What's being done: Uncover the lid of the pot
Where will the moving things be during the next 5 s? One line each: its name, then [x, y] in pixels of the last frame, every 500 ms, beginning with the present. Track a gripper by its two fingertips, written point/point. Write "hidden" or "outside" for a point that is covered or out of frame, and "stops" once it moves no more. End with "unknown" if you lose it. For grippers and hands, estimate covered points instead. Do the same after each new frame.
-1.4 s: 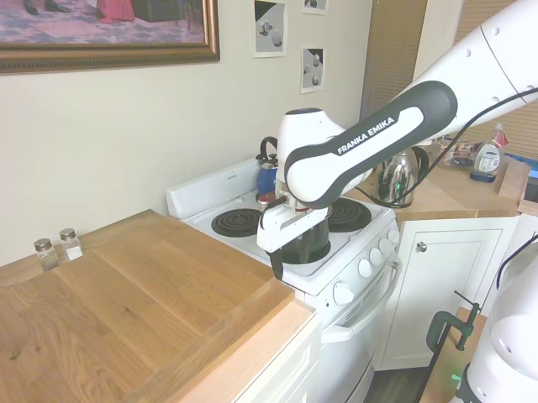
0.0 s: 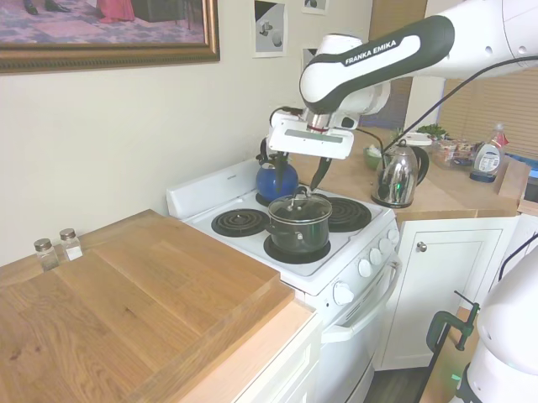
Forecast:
glass pot lid: [300, 207] [300, 207] [300, 207] [300, 207] [298, 207] [297, 203] [295, 194] [270, 184] [214, 200] [200, 236] [185, 272]
robot gripper: [277, 192]/[312, 190] [279, 194]/[313, 193] [280, 196]/[314, 196] [286, 197]/[308, 197] [293, 198]/[303, 198] [293, 195]/[301, 195] [291, 184]/[297, 184] [264, 174]/[271, 173] [205, 189]/[214, 187] [194, 227]/[202, 224] [182, 264]/[189, 260]

